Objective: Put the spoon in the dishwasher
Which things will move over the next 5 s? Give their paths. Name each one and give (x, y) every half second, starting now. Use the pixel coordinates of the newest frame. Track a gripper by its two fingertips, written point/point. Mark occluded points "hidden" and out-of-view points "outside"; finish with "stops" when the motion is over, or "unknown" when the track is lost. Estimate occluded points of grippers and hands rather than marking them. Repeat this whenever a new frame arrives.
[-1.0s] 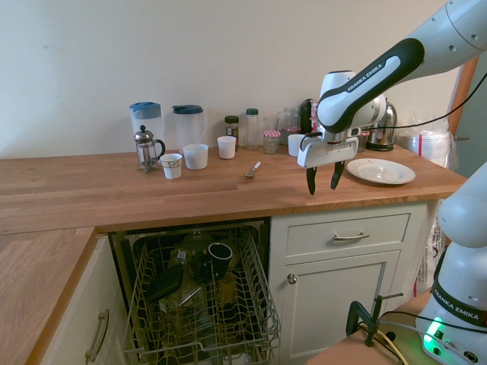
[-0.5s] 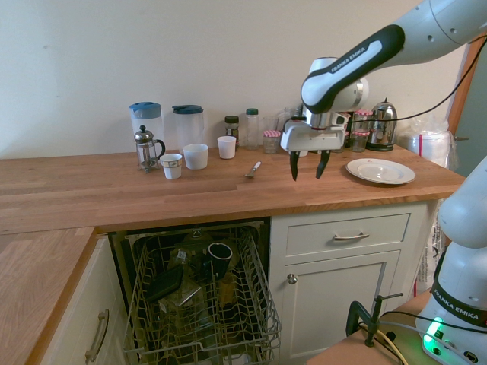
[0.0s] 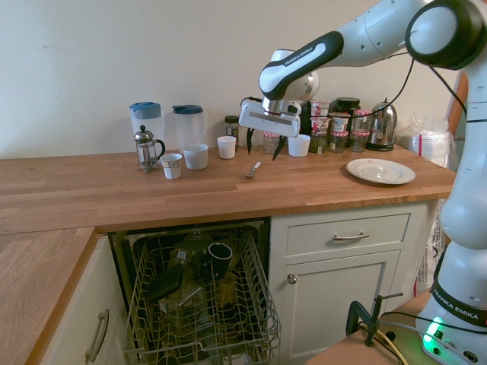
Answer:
metal spoon with white handle: (253, 170) (253, 170) (253, 170) (253, 170) (253, 170) (252, 166) (250, 157) (249, 147) (239, 163) (250, 201) (240, 237)
robot gripper: (249, 154)/(272, 160) (244, 159)/(264, 165) (239, 164)/(257, 170) (243, 168)/(260, 174) (246, 170)/(260, 174) (249, 168)/(258, 171) (248, 158)/(255, 160) (247, 148)/(251, 150) (237, 165)/(241, 166) (249, 203)/(253, 203) (239, 243)/(243, 243)

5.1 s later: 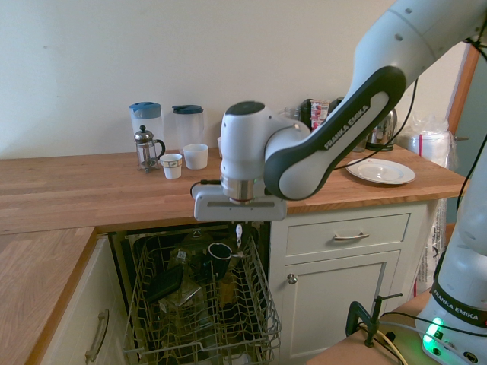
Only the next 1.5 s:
metal spoon with white handle: (239, 242) (236, 293) (235, 309) (230, 321)
robot gripper: (237, 249)/(242, 249) (234, 299)/(238, 298) (233, 314)/(237, 314) (228, 319)/(242, 318)

